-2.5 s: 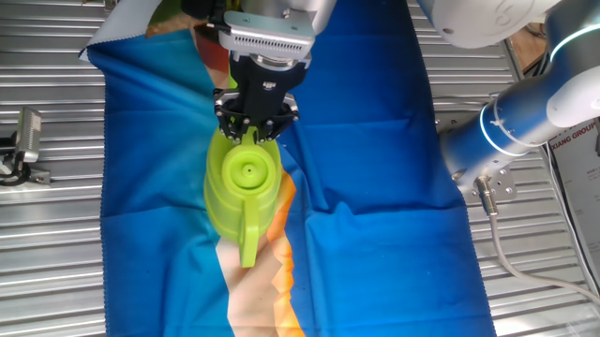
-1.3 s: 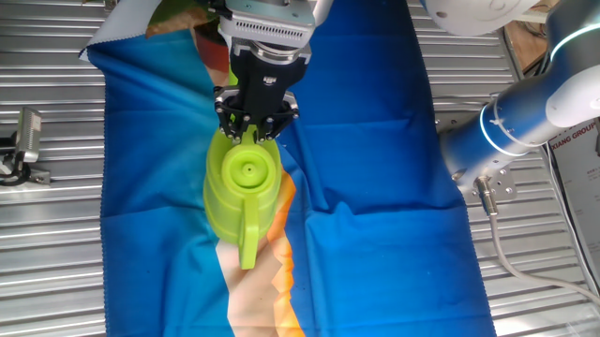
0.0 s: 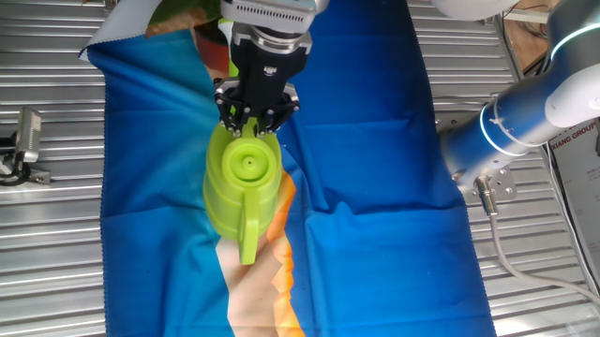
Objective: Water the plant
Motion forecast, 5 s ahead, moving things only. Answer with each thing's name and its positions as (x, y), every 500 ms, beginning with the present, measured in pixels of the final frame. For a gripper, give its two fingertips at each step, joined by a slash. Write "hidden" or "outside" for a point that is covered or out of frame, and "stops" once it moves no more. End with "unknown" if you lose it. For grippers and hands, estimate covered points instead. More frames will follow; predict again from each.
gripper: (251, 141)/(240, 141) (250, 140)/(239, 139) (251, 139)/(240, 138) (251, 137)/(240, 136) (251, 137)/(240, 136) (252, 137)/(240, 136) (253, 137)/(242, 136) (255, 135)/(244, 134) (257, 130)/(246, 129) stops

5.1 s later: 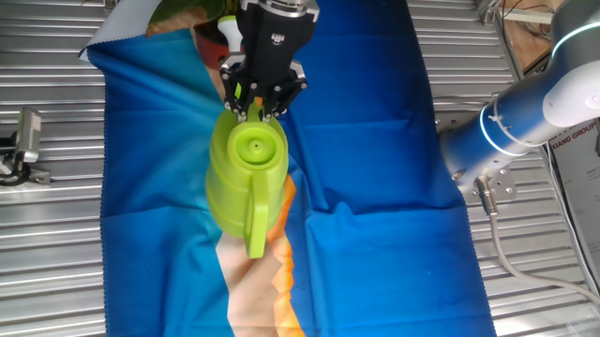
green watering can: (247, 158) (247, 158) (247, 158) (247, 156) (247, 154) (247, 154) (247, 154) (248, 152) (249, 151) (250, 148) (248, 146)
gripper: (256, 128)/(245, 127) (257, 128)/(245, 127) (256, 128)/(245, 127) (256, 126)/(245, 125) (258, 122)/(246, 121) (256, 123)/(245, 122) (257, 122)/(245, 121) (258, 120)/(246, 119) (258, 118)/(246, 117) (259, 115)/(248, 114) (256, 112)/(244, 111)

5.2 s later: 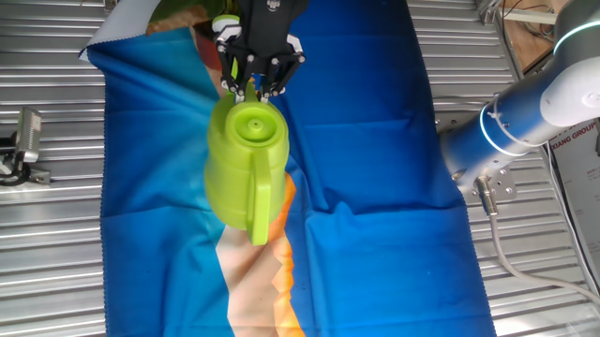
green watering can: (246, 145) (244, 142) (245, 141) (247, 139) (247, 137) (248, 135) (249, 134) (251, 131) stops
gripper: (255, 112)/(243, 111) (253, 109)/(241, 108) (255, 107)/(243, 106) (256, 105)/(245, 104) (257, 103)/(245, 102) (259, 102)/(247, 100) (260, 100)/(248, 99) (262, 97)/(250, 96) stops

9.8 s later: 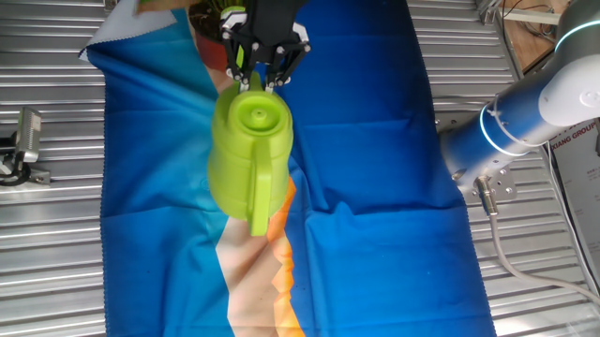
green watering can: (249, 137) (246, 142) (242, 147) (241, 154) (240, 163) (239, 175) (240, 184) (242, 189) (246, 194) (253, 199) (254, 201)
gripper: (258, 103)/(246, 102) (254, 110)/(242, 109) (253, 115)/(241, 113) (251, 124)/(239, 122) (249, 136)/(237, 134) (248, 148)/(236, 146) (249, 162)/(237, 160) (251, 172)/(239, 170) (257, 176)/(246, 175) (262, 184)/(250, 185) (263, 183)/(252, 184)

